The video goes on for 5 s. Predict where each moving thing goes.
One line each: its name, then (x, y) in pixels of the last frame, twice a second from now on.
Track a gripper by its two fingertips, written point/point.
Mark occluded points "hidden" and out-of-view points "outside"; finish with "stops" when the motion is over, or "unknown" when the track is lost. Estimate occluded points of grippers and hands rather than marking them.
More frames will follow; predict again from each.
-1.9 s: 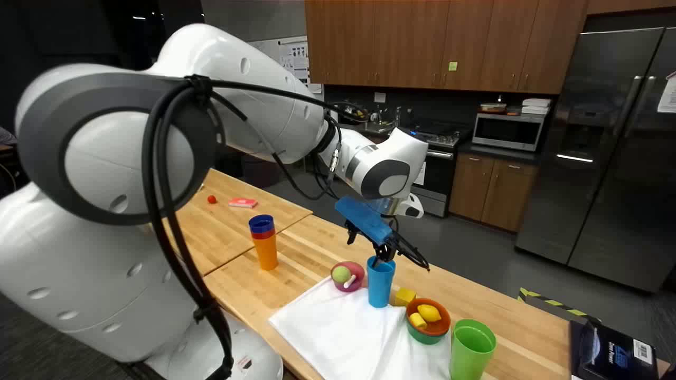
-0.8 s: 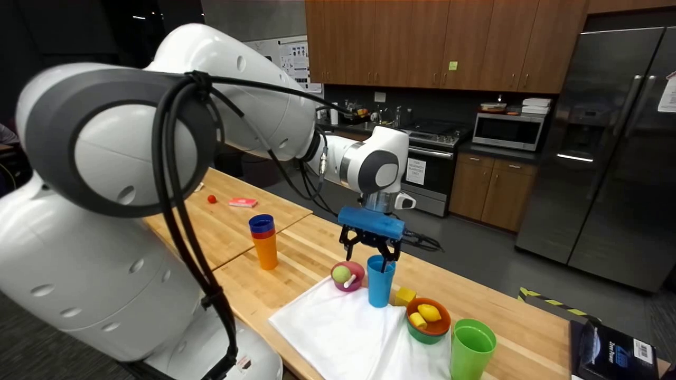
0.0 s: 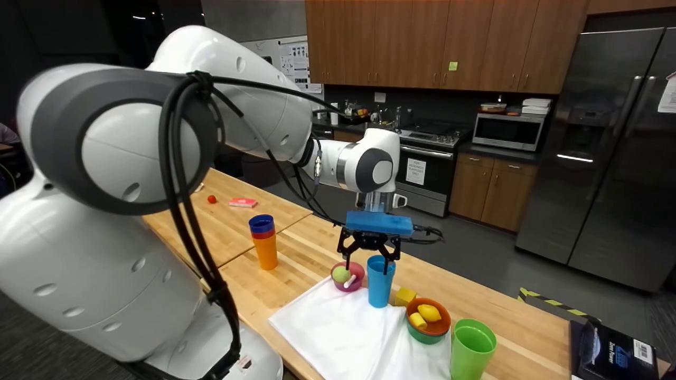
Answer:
gripper: (383, 274)/(349, 270) (378, 281)/(347, 283) (372, 283)/(344, 287) (373, 273)/(348, 282) (364, 251)/(346, 268) (361, 235)/(347, 256) (377, 214)/(364, 238) (409, 238)/(396, 262) (394, 267)/(379, 288) (361, 271)/(347, 287) (366, 261)/(353, 279)

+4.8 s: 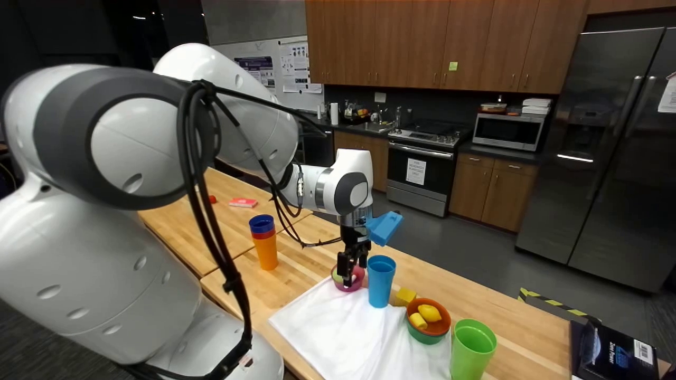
light blue plastic cup: (380, 281) (380, 281) (380, 281) (380, 281) (380, 281) (380, 281) (382, 278) (385, 267) (365, 258) (336, 251) (312, 248)
gripper: (362, 268)/(349, 285) (368, 253)/(355, 273) (374, 251)/(362, 273) (379, 257)/(366, 279) (379, 268)/(367, 289) (379, 275)/(368, 293) (378, 282)/(375, 287) (382, 271)/(381, 272) (358, 263)/(357, 265) (330, 251)/(329, 252) (303, 253)/(302, 254)

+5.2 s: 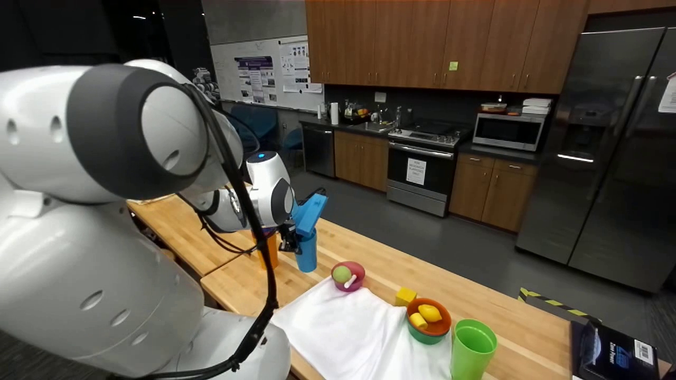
light blue plastic cup: (305, 249) (316, 248) (328, 265) (320, 269) (317, 267) (316, 263) (308, 262) (299, 261) (290, 260) (293, 254) (298, 248)
pink bowl with toy food: (348, 277) (348, 277) (357, 282) (357, 282) (356, 280) (354, 277) (347, 275) (340, 273) (332, 271) stops
gripper: (300, 252)/(300, 253) (309, 253)/(308, 254) (320, 267)/(318, 268) (310, 275)/(309, 276) (309, 269)/(308, 271) (309, 265)/(307, 267) (295, 264)/(293, 265) (287, 263)/(286, 264) (279, 260)/(278, 261) (276, 249)/(275, 250) (288, 240)/(287, 241)

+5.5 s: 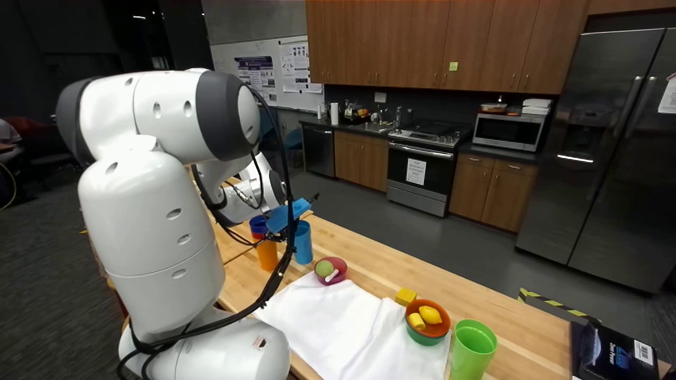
light blue plastic cup: (302, 242) (301, 250) stops
gripper: (292, 243)/(291, 244) (292, 252)/(290, 253) (292, 255)/(291, 255) (297, 256)/(289, 260) (297, 256)/(289, 260) (300, 244)/(282, 255) (309, 220)/(289, 235) (351, 193)/(328, 207) (345, 195)/(322, 209) (354, 185)/(330, 199) (388, 196)/(360, 204)

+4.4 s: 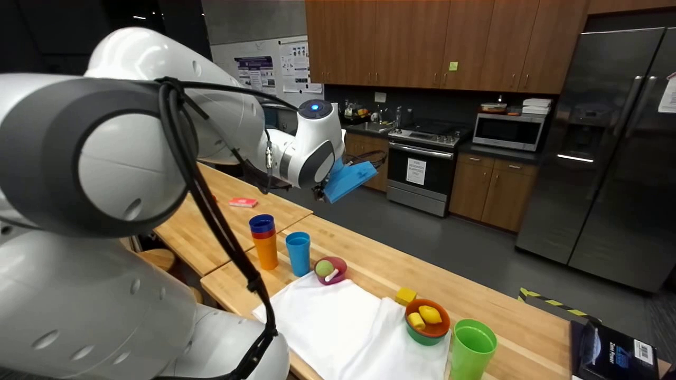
gripper: (348, 186)/(325, 201) (383, 193)/(357, 202) (389, 198)/(361, 204) (397, 206)/(369, 208) (430, 220)/(403, 219) (431, 218)/(405, 217) (416, 237)/(394, 232) (408, 258)/(391, 254) (394, 266)/(377, 264) (397, 265)/(376, 263) (399, 267)/(371, 262)

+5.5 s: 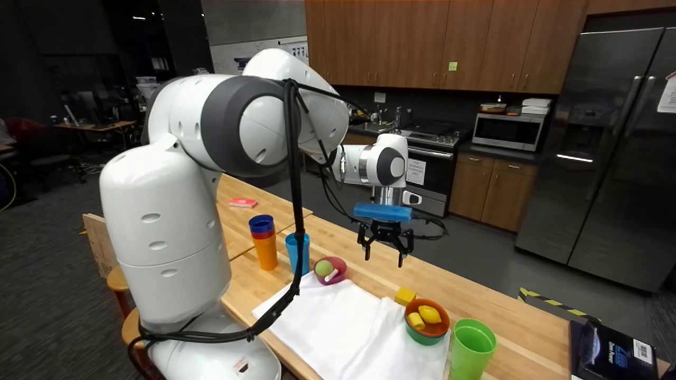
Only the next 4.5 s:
gripper: (399, 267)/(369, 261) (399, 266)/(369, 261) (403, 269)/(373, 266) (412, 273)/(382, 270) (421, 277)/(391, 272) (440, 290)/(409, 278) (448, 296)/(421, 280) (460, 285)/(431, 270) (458, 285)/(430, 271) (474, 293)/(443, 279)

